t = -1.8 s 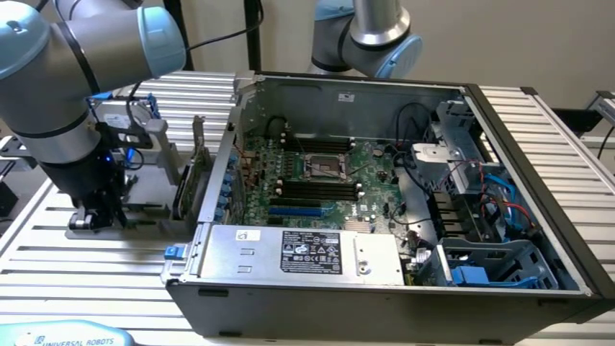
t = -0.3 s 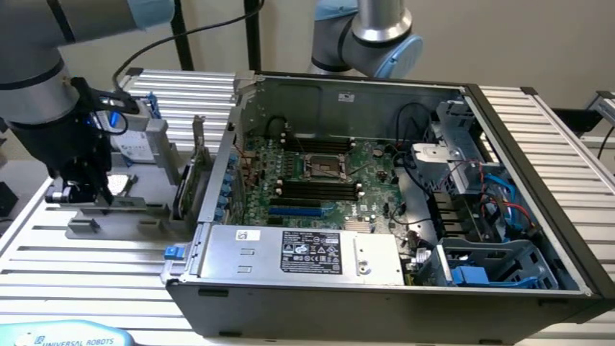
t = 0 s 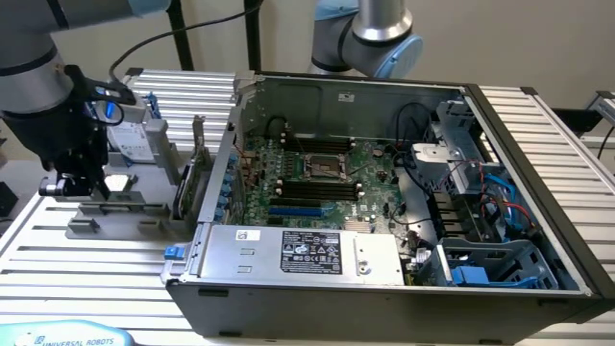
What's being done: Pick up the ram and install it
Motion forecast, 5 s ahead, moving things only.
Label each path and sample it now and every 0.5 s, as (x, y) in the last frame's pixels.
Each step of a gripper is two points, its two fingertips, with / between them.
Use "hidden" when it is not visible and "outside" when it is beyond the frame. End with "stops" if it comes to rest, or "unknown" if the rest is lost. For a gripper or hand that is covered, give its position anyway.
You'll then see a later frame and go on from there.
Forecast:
green RAM stick: (101, 197) (95, 187) (92, 176) (91, 166) (101, 155) (114, 146) (130, 137) (148, 132) (166, 129) (186, 127) (206, 127)
gripper: (102, 197)/(101, 199) (97, 187)/(95, 189) (94, 177)/(93, 179) (97, 166)/(96, 168) (108, 155)/(107, 157) (121, 144)/(120, 147) (137, 137)/(136, 139) (154, 131)/(153, 133) (173, 128)/(172, 130) (192, 126)/(192, 129) (211, 126)/(211, 128)

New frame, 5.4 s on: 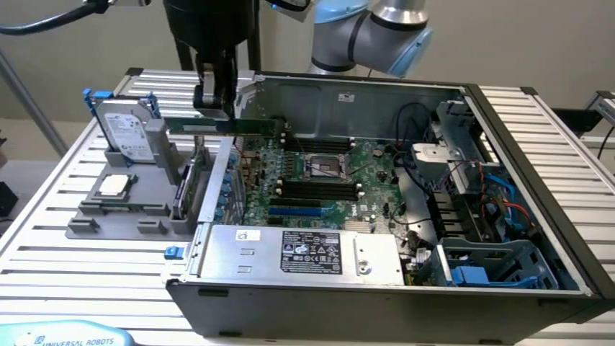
green RAM stick: (221, 127) (239, 127) (257, 128) (276, 130) (294, 131) (309, 131) (318, 130) (325, 129) (329, 131) stops
gripper: (226, 126)/(225, 128) (244, 127)/(244, 129) (263, 127)/(263, 130) (280, 129)/(280, 131) (298, 131)/(298, 133) (314, 131)/(314, 133) (324, 130)/(324, 132) (329, 129)/(329, 131) (333, 131)/(333, 133) stops

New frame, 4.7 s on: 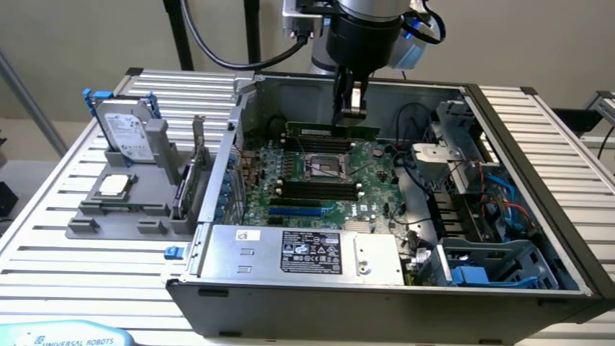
green RAM stick: (332, 132) (332, 132) (332, 132) (332, 132) (331, 134) (330, 137) (328, 140) (326, 144) (325, 148) (323, 152) (322, 157)
gripper: (337, 132)/(337, 134) (337, 132)/(337, 133) (337, 132)/(337, 133) (337, 132)/(337, 133) (337, 132)/(337, 134) (336, 136)/(336, 138) (335, 140)/(335, 142) (332, 144)/(332, 146) (328, 148)/(328, 150) (326, 152)/(326, 154) (325, 156)/(325, 157)

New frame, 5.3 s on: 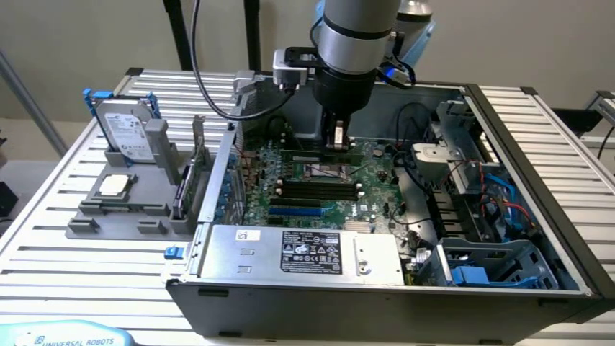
green RAM stick: (322, 160) (322, 164) (321, 168) (321, 172) (320, 176) (320, 180) (320, 183) stops
gripper: (325, 158)/(325, 160) (325, 163)/(325, 165) (324, 167)/(324, 169) (324, 172)/(324, 174) (324, 176)/(324, 178) (325, 180)/(325, 182) (325, 183)/(325, 185) stops

